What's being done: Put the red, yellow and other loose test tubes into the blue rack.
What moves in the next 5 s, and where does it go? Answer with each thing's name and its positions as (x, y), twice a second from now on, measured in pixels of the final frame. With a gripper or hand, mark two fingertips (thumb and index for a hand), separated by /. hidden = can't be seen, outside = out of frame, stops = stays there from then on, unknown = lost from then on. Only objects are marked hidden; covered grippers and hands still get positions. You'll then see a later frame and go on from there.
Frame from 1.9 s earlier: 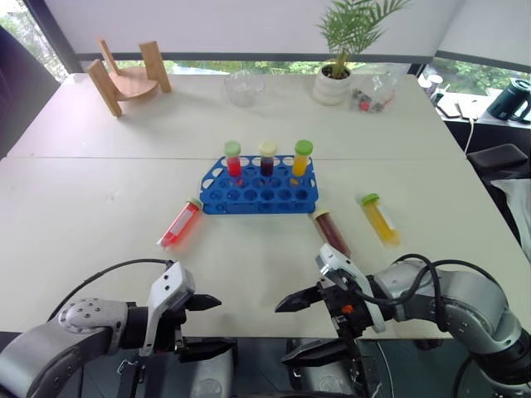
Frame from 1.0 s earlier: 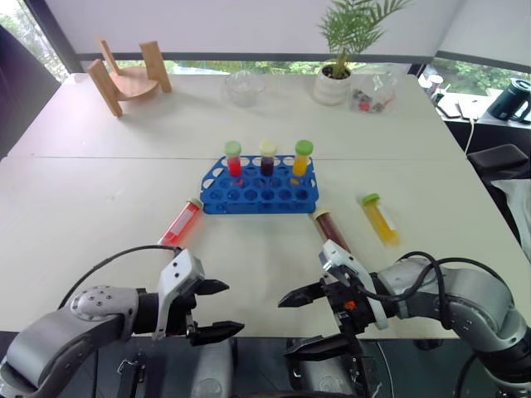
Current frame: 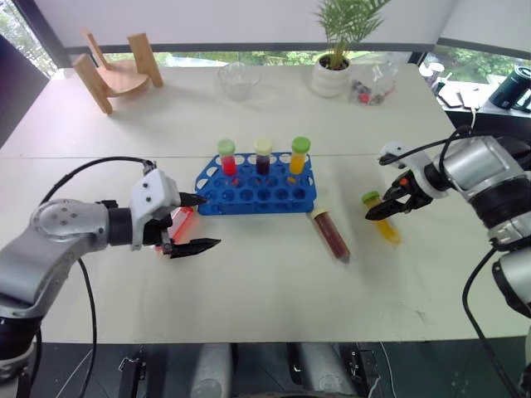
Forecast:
yellow test tube with green cap: (381, 220) (395, 219) (329, 166) (302, 165) (293, 175) (297, 183) (295, 183) (294, 183) (296, 186) (300, 188) (290, 190)
brown test tube with cream cap: (330, 235) (334, 235) (329, 233) (324, 233) (324, 233) (326, 233) (324, 232) (323, 232) (338, 229) (336, 225) (328, 221)
left gripper: (207, 200)/(222, 240) (212, 204)/(227, 243) (193, 191)/(210, 224) (198, 186)/(212, 217) (201, 193)/(216, 224) (202, 191)/(218, 222) (212, 197)/(222, 236) (228, 204)/(240, 243) (231, 211)/(247, 248) (227, 207)/(243, 242) (230, 206)/(245, 242)
right gripper: (380, 201)/(365, 217) (388, 208)/(378, 220) (335, 152)/(316, 160) (312, 150)/(292, 155) (302, 163)/(282, 169) (317, 152)/(290, 175) (331, 198)/(315, 224) (329, 221)/(317, 235) (340, 222)/(333, 238) (342, 220)/(339, 232) (331, 217)/(327, 230)

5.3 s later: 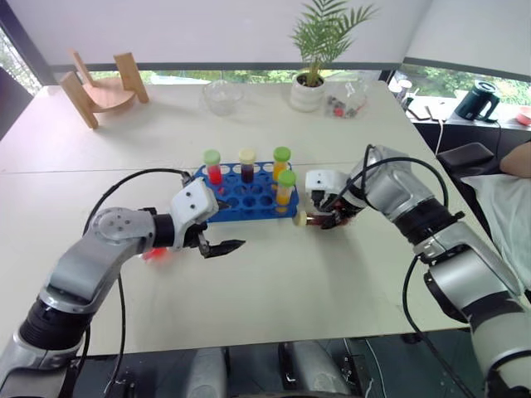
yellow test tube with green cap: (285, 191) (286, 189) (288, 187) hidden hidden (288, 184) (289, 183) stops
brown test tube with cream cap: (323, 219) (292, 193) (240, 155) (237, 167) (245, 173) (247, 174) (250, 181) (254, 186) stops
red test tube with green cap: (163, 235) (165, 233) (164, 229) (163, 229) (164, 228) (165, 227) (165, 227) (167, 226) (167, 226) (161, 202) (153, 136)
left gripper: (231, 206)/(246, 241) (207, 203)/(224, 236) (177, 191)/(193, 221) (174, 190)/(189, 220) (174, 191)/(190, 221) (177, 190)/(192, 220) (177, 189)/(193, 220) (164, 185)/(182, 213) (153, 198)/(169, 215) (166, 198)/(172, 205) (159, 133)/(163, 139)
right gripper: (325, 215)/(320, 229) (295, 187)/(283, 202) (246, 148)/(226, 161) (244, 159)/(225, 167) (253, 166)/(235, 174) (254, 167)/(237, 174) (259, 167)/(231, 182) (264, 182)/(240, 214) (263, 218)/(259, 268) (263, 231)/(263, 282) (273, 214)/(266, 259)
human hand: outside outside outside outside outside (512, 190)/(478, 186) (509, 192)/(475, 185) (510, 193)/(481, 188) (517, 192)/(497, 197) (522, 195)/(502, 202) (524, 203)/(499, 207)

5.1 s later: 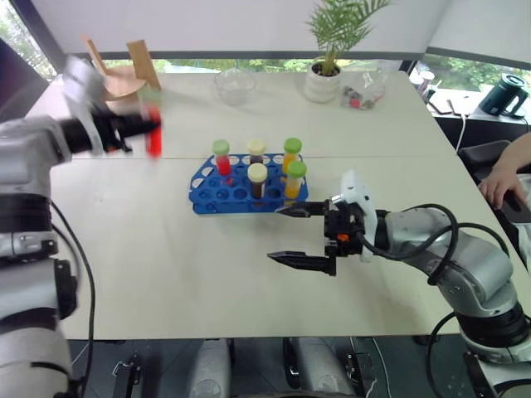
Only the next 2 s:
red test tube with green cap: (152, 123) (203, 151) (222, 170) (227, 179) (225, 184)
left gripper: (158, 120)/(161, 125) (198, 141)/(213, 147) (214, 160)/(232, 167) (218, 170)/(238, 179) (186, 215)/(206, 239)
right gripper: (275, 211)/(266, 255) (290, 188)/(280, 226) (286, 182)/(275, 219) (284, 182)/(272, 218) (308, 218)/(299, 252)

